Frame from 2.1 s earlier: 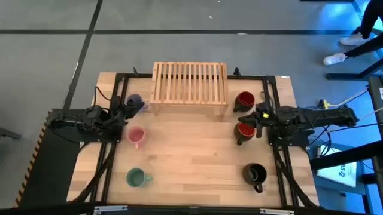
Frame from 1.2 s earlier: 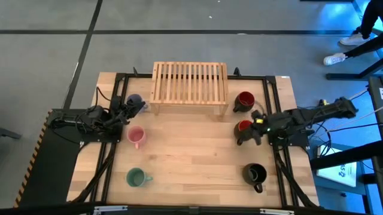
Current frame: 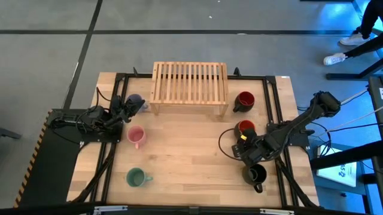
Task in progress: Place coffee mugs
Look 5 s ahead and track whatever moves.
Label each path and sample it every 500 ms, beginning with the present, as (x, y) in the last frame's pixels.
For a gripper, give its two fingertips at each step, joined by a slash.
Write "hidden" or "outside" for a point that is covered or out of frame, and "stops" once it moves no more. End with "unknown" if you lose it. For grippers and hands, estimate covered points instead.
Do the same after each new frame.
black mug with orange interior: (244, 132) (244, 132) (244, 131) (244, 133) (247, 135) (238, 116) (229, 96) (221, 78) (219, 69) stops
robot's right gripper: (237, 146)/(244, 144) (233, 142)/(240, 141) (234, 141)/(236, 140) (234, 144)/(234, 144) (235, 148)/(236, 148) (235, 136)/(235, 135) (223, 113)/(223, 113) (215, 91)/(215, 91) (212, 83)/(212, 82) (213, 79)/(213, 79) (212, 79)/(212, 78)

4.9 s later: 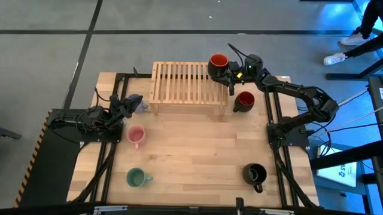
robot's right gripper: (212, 80)/(212, 79) (213, 81)/(214, 77) (220, 85)/(221, 81) (236, 95)/(237, 92) (241, 103)/(245, 101) (238, 101)/(243, 99) (238, 101)/(243, 99) (242, 101)/(246, 98) (244, 110)/(246, 105) (243, 109)/(243, 107) (244, 113)/(245, 113)

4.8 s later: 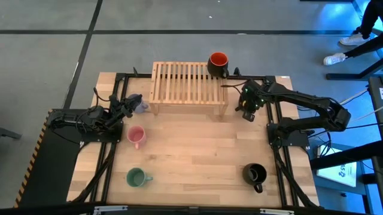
black mug with dark red interior: (247, 102) (237, 114) (226, 126) (217, 137) (210, 141) (208, 143) stops
robot's left gripper: (141, 95)/(141, 96) (139, 92)/(139, 93) (145, 101)/(145, 102) (149, 104)/(149, 105) (152, 110)/(151, 112) (152, 113)/(152, 115) (152, 112)/(151, 114) (152, 110)/(151, 112) (151, 108)/(151, 109) stops
robot's right gripper: (245, 111)/(245, 110) (243, 118)/(243, 118) (232, 137)/(232, 136) (219, 149)/(219, 149) (210, 156)/(210, 156) (208, 154)/(207, 150) (197, 159)/(202, 156) (199, 159)/(205, 158) (201, 155)/(207, 155) (208, 157)/(214, 156) (209, 157)/(214, 155)

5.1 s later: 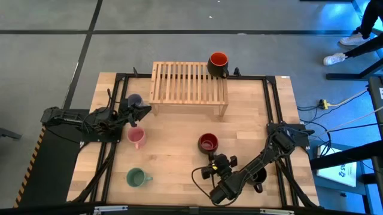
black mug with dark red interior: (208, 144) (208, 144) (195, 119) (184, 90) (191, 65) (195, 65) stops
robot's right gripper: (209, 157)/(214, 155) (211, 156)/(212, 155) (200, 141)/(201, 140) (186, 102)/(188, 101) (192, 74)/(194, 73) (195, 76)/(197, 76) (196, 75)/(198, 74) (194, 74)/(199, 73) (190, 79)/(200, 77) (204, 82)/(214, 78) (220, 79)/(230, 75)

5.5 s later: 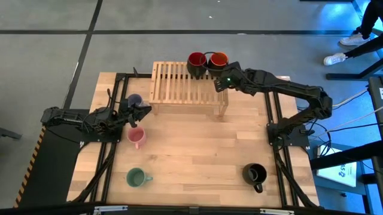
all-black mug: (254, 176) (254, 176) (254, 176) (254, 176) (254, 176) (254, 176) (254, 176) (254, 176) (254, 176) (253, 176) (228, 154)
robot's left gripper: (151, 107)/(151, 109) (151, 107)/(151, 108) (151, 107)/(151, 108) (151, 108)/(150, 109) (152, 114)/(151, 115) (152, 115)/(152, 116) (152, 115)/(152, 116) (151, 110)/(151, 111) (150, 106)/(150, 107) stops
robot's right gripper: (221, 78)/(231, 75) (219, 77)/(228, 74) (213, 79)/(222, 76) (214, 92)/(221, 88) (223, 153)/(229, 147) (249, 184)/(259, 181) (261, 192)/(271, 189) (258, 193)/(267, 188) (256, 186)/(264, 182) (258, 185)/(260, 184) (231, 164)/(233, 163)

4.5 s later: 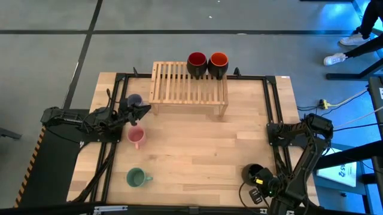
all-black mug: (253, 176) (228, 154) (204, 118) (187, 116) (184, 135) (186, 141) stops
robot's right gripper: (258, 185)/(260, 184) (231, 164)/(233, 163) (205, 126)/(207, 125) (188, 118)/(190, 117) (192, 147)/(193, 146) (194, 151)/(195, 150) (189, 153)/(195, 149) (188, 153)/(195, 145) (187, 158)/(195, 150) (191, 161)/(199, 155) (188, 151)/(194, 147)

